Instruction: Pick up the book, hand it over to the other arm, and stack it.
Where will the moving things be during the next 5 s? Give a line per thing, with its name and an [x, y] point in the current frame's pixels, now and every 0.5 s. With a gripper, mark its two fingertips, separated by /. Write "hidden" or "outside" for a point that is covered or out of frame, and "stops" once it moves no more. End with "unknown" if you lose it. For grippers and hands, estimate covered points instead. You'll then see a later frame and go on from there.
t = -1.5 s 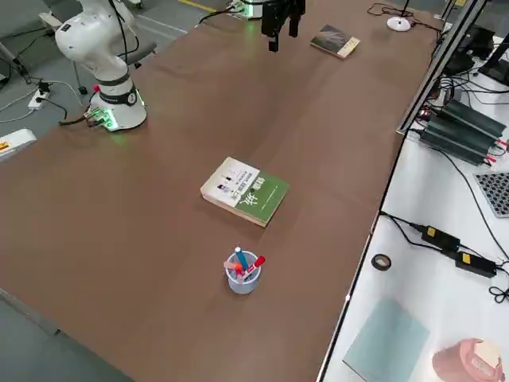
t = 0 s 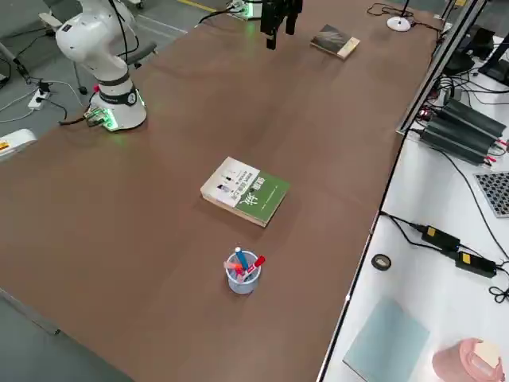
robot's left gripper: outside [357, 2]/[363, 0] [356, 6]/[362, 6] [353, 13]/[358, 14] [349, 19]/[355, 22] [348, 23]/[354, 27] [348, 23]/[353, 28] [349, 24]/[353, 29] [349, 25]/[353, 32] stops

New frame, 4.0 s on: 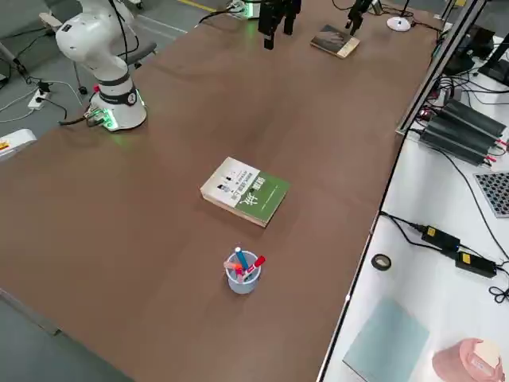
robot's left gripper: [349, 25]/[353, 32] [350, 26]/[353, 32] [349, 29]/[352, 35] [350, 29]/[352, 36] [350, 31]/[352, 38] [350, 32]/[352, 38] [349, 32]/[351, 39] [349, 34]/[350, 39] stops

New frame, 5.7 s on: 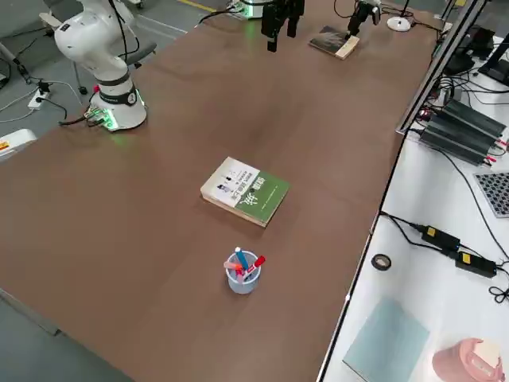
dark book with beige band: [334, 42] [334, 42] [334, 41] [336, 37] [338, 34] [341, 28] [345, 21] [347, 17] [344, 22] [340, 27] [334, 34]
robot's left gripper: [348, 37]/[348, 38] [348, 37]/[348, 37] [349, 34]/[349, 34] [353, 28]/[353, 28] [353, 25]/[353, 25] [356, 20]/[356, 20] [360, 11]/[360, 11] [366, 4]/[366, 4] [365, 10]/[365, 11] [359, 14]/[359, 15] [354, 20]/[354, 20]

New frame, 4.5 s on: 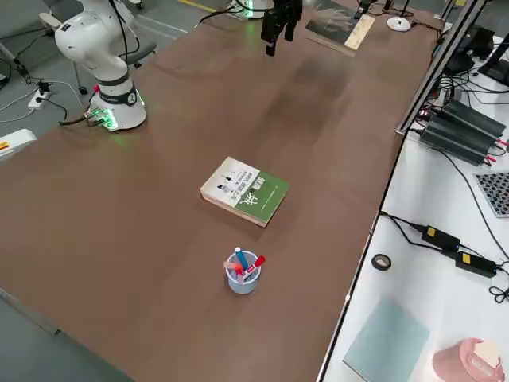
dark book with beige band: [340, 27] [334, 34] [329, 39] [327, 44] [325, 49] stops
robot's left gripper: [359, 14]/[359, 15] [354, 20]/[354, 20] [349, 28]/[349, 28] [344, 37]/[344, 37] stops
robot's right gripper: [271, 54]/[288, 40] [270, 51]/[288, 34] [267, 52]/[288, 29] [272, 59]/[294, 35] [278, 63]/[301, 40] [281, 79]/[303, 58] [288, 84]/[308, 63] [298, 90]/[317, 70] [304, 85]/[322, 64] [304, 84]/[322, 62] [301, 83]/[317, 62]

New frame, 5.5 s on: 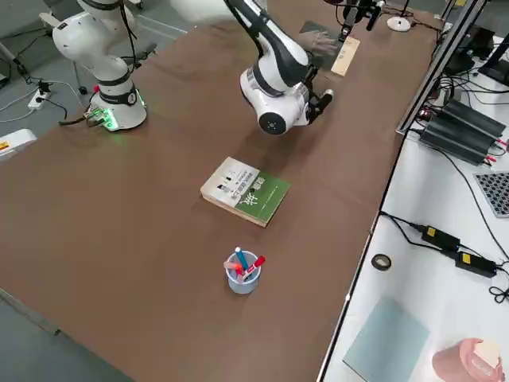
robot's right gripper: [304, 82]/[319, 61] [307, 86]/[320, 65] [313, 85]/[325, 64] [309, 92]/[321, 73] [311, 89]/[324, 71] [311, 85]/[324, 68] [310, 79]/[324, 62] [305, 82]/[319, 64] [304, 79]/[317, 61] [304, 75]/[318, 57] [309, 69]/[322, 53]

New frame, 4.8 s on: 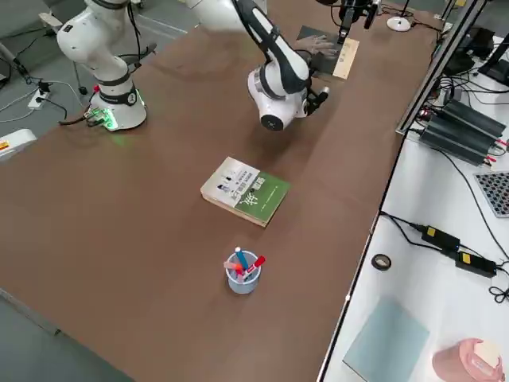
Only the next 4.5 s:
dark book with beige band: [323, 54] [324, 55] [324, 56] [322, 56] [320, 57] [315, 61] [311, 66] [302, 83] [293, 100] [282, 115]
robot's left gripper: [344, 39]/[344, 39] [344, 39]/[344, 39] [347, 35]/[344, 42] [348, 33]/[345, 42] [350, 32]/[346, 41] [356, 38]/[355, 45] [361, 43]/[362, 47] [366, 33]/[370, 34] [374, 22]/[379, 21] [382, 15]/[388, 11]
robot's right gripper: [307, 71]/[321, 54] [310, 68]/[322, 54] [315, 62]/[319, 58] [316, 62]/[319, 59] [314, 61]/[318, 58] [312, 63]/[315, 60] [306, 72]/[309, 68] [299, 87]/[301, 83] [290, 101]/[292, 96] [277, 118]/[280, 113]

